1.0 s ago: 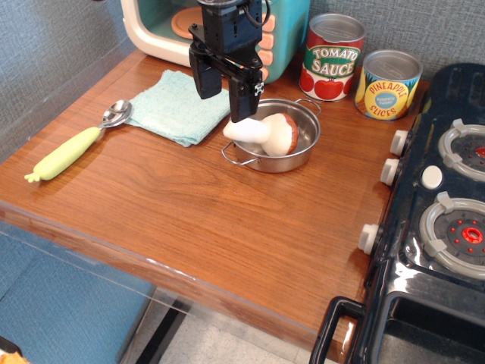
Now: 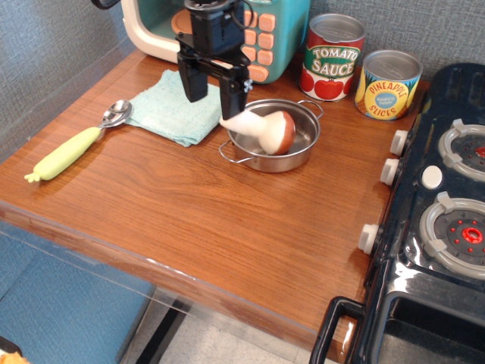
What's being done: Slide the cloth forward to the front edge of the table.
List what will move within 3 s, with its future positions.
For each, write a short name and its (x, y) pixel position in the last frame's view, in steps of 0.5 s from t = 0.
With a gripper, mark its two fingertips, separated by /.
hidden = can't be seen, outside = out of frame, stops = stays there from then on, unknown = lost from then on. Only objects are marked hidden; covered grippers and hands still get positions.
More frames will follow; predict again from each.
light blue cloth: (182, 108) (182, 108) (182, 108) (169, 127) (111, 172) (95, 187) (98, 187)
spoon with yellow-green handle: (79, 143) (79, 143) (79, 143) (77, 144) (69, 146) stops
black robot gripper: (196, 99)/(231, 118) (163, 90)/(199, 105) (158, 102)/(192, 118) (145, 118)/(179, 137) (80, 159)/(113, 183) (69, 165)/(104, 188) (72, 147)/(106, 171)

